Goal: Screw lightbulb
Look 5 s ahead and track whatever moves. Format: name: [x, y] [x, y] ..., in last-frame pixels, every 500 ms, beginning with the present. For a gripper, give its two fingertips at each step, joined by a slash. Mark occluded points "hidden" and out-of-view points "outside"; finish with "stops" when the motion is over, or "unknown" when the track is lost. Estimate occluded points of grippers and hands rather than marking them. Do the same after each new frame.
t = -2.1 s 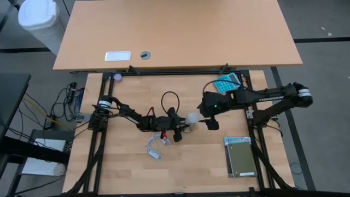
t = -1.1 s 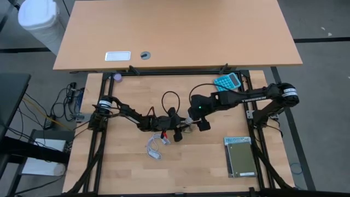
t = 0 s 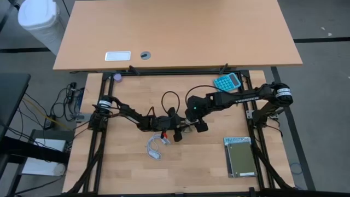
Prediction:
white lightbulb: [192, 118] [192, 118] [211, 116] [224, 112] [225, 111] [227, 112] [228, 112] [223, 110] [210, 108] [193, 107] [188, 110]
robot's left gripper: [187, 120]/[189, 126] [187, 120]/[189, 126] [187, 120]/[189, 126] [187, 121]/[189, 126] [187, 121]/[189, 126] [187, 121]/[189, 126] [187, 121]/[189, 126] [187, 121]/[189, 126] [186, 119]/[188, 127] [182, 111]/[184, 121] [173, 109]/[176, 119]
robot's right gripper: [190, 125]/[187, 114] [189, 124]/[186, 114] [191, 124]/[188, 113] [218, 117]/[217, 106] [221, 118]/[218, 108] [224, 119]/[221, 110] [222, 119]/[219, 111] [217, 115]/[215, 111] [203, 114]/[203, 109] [187, 110]/[187, 105] [184, 108]/[184, 102]

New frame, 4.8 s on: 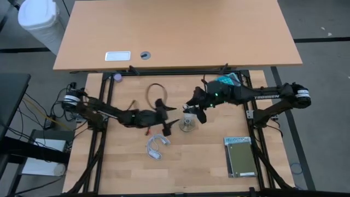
white lightbulb: [189, 112] [187, 108] [184, 112] [184, 110] [187, 110] [193, 115] [196, 120] [192, 127] [191, 125] stops
robot's left gripper: [176, 109]/[179, 119] [177, 109]/[180, 118] [183, 110]/[186, 120] [183, 112]/[185, 120] [181, 109]/[184, 117] [180, 112]/[181, 120] [180, 114]/[181, 121] [179, 115]/[180, 122] [182, 120]/[182, 128] [186, 117]/[187, 127] [187, 119]/[188, 128]
robot's right gripper: [184, 112]/[183, 107] [189, 105]/[188, 99] [185, 111]/[184, 105] [187, 107]/[187, 102] [185, 102]/[185, 99] [188, 112]/[189, 113] [189, 115]/[191, 118] [185, 122]/[189, 125] [184, 118]/[188, 121] [183, 122]/[187, 125] [182, 121]/[186, 124]

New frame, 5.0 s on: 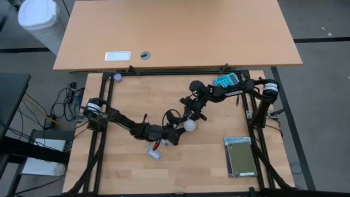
white lightbulb: [189, 124] [190, 125] [190, 124] [191, 124] [191, 123] [191, 121] [191, 118] stops
robot's left gripper: [187, 119]/[188, 128] [188, 120]/[188, 127] [189, 119]/[189, 126] [188, 118]/[189, 125] [188, 118]/[189, 125] [188, 117]/[189, 123] [187, 114]/[189, 121] [188, 112]/[191, 120] [190, 111]/[192, 119] [188, 111]/[189, 118] [188, 112]/[189, 120]
robot's right gripper: [182, 121]/[186, 124] [183, 122]/[186, 125] [182, 123]/[186, 126] [181, 122]/[185, 125] [179, 119]/[184, 124] [179, 109]/[183, 114] [189, 101]/[191, 103] [199, 95]/[198, 89] [200, 106]/[197, 95] [202, 112]/[200, 101] [203, 117]/[198, 106]

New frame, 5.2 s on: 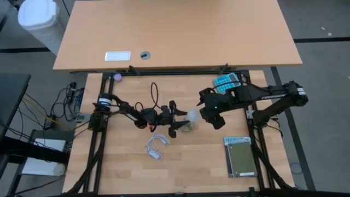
robot's left gripper: [189, 114]/[189, 121] [191, 114]/[190, 121] [192, 115]/[191, 122] [192, 116]/[191, 122] [192, 115]/[191, 122] [191, 111]/[189, 118] [183, 110]/[181, 116] [181, 116]/[181, 122] [183, 119]/[184, 126] [187, 121]/[188, 127] [189, 121]/[190, 126]
robot's right gripper: [202, 117]/[197, 106] [199, 124]/[190, 110] [194, 124]/[186, 114] [193, 124]/[187, 116] [193, 124]/[187, 116] [194, 125]/[188, 116] [191, 122]/[185, 113] [190, 122]/[184, 114] [189, 124]/[184, 116] stops

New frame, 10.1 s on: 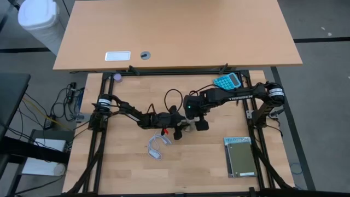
robot's right gripper: [196, 124]/[193, 113] [198, 124]/[196, 113] [196, 123]/[197, 113] [193, 124]/[192, 114] [191, 127]/[189, 117] [192, 128]/[190, 118] [196, 132]/[194, 121] [195, 123]/[195, 114] [190, 123]/[190, 113] [189, 121]/[188, 112] [188, 119]/[188, 113]

